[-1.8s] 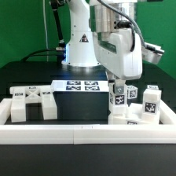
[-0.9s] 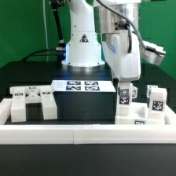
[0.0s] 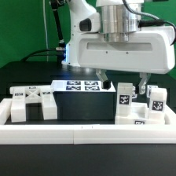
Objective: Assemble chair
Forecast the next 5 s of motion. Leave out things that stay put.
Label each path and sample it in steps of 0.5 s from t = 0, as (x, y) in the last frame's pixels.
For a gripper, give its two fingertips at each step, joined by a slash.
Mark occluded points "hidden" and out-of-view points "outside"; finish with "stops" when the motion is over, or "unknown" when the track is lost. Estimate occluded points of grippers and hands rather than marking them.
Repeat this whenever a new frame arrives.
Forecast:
white chair leg: (124, 100) (124, 100) (122, 99) (122, 99) (125, 99) (127, 100) (129, 101) stops
white chair seat with leg: (142, 114) (142, 114) (141, 114) (141, 114) (143, 113) (144, 113) (146, 113) stops
gripper: (109, 89)/(137, 93) (107, 91)/(138, 92) (116, 91)/(130, 91) (116, 90)/(129, 92) (122, 91)/(130, 94) (128, 91)/(131, 95) (130, 91)/(129, 95) (127, 89)/(133, 98) (123, 90)/(142, 97) (115, 91)/(145, 94) (112, 93)/(144, 93)

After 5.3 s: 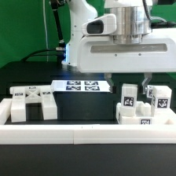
gripper: (115, 93)/(141, 93) (121, 93)/(135, 93) (122, 92)/(135, 94) (126, 92)/(133, 95) (129, 91)/(132, 95) (131, 91)/(131, 95) (126, 89)/(138, 98) (118, 90)/(142, 96) (113, 92)/(144, 95) (111, 93)/(142, 94) (120, 93)/(134, 94)

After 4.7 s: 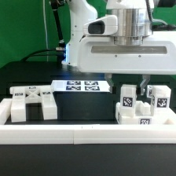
gripper: (115, 93)/(138, 94) (120, 93)/(134, 95) (124, 92)/(132, 96) (128, 92)/(131, 96) (130, 92)/(129, 96) (127, 90)/(133, 99) (119, 91)/(140, 98) (114, 92)/(144, 96) (112, 94)/(144, 95) (121, 94)/(135, 94) (123, 93)/(135, 95)

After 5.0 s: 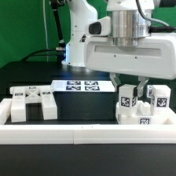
white chair leg: (128, 101) (128, 101) (128, 101) (125, 102) (123, 102) stops
white chair seat with leg: (145, 112) (145, 113) (144, 113) (142, 113) (140, 114) stops
gripper: (123, 93)/(135, 95) (125, 93)/(133, 96) (127, 93)/(130, 96) (126, 93)/(125, 97) (126, 88)/(126, 97) (121, 85)/(132, 92) (121, 86)/(132, 93) (112, 81)/(128, 87) (108, 82)/(131, 87) (104, 85)/(134, 86) (105, 88)/(135, 88)

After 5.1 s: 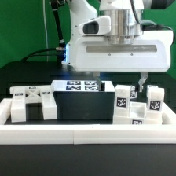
white chair leg: (122, 101) (122, 101) (122, 101) (123, 101) (119, 96) (111, 88) (103, 80) (106, 82) (101, 90) (98, 97) (94, 103)
white chair seat with leg: (139, 113) (139, 113) (139, 113) (140, 113) (136, 108) (128, 100) (121, 92) (123, 89) (118, 90) (114, 91) (111, 92)
gripper: (105, 90)/(135, 90) (107, 103)/(135, 104) (108, 110)/(135, 112) (114, 111)/(128, 112) (112, 110)/(126, 111) (100, 89)/(114, 89) (98, 86)/(113, 87) (101, 78)/(115, 78) (97, 77)/(110, 78) (94, 79)/(107, 80) (84, 79)/(109, 82)

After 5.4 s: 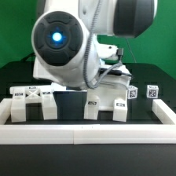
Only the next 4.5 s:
gripper: (75, 81)/(101, 84) (69, 83)/(95, 86) (68, 87)/(95, 90) (59, 83)/(88, 85) (59, 85)/(88, 87) (40, 82)/(70, 78) (37, 82)/(67, 79) (29, 90)/(57, 87) (29, 93)/(57, 90) (28, 97)/(56, 95)

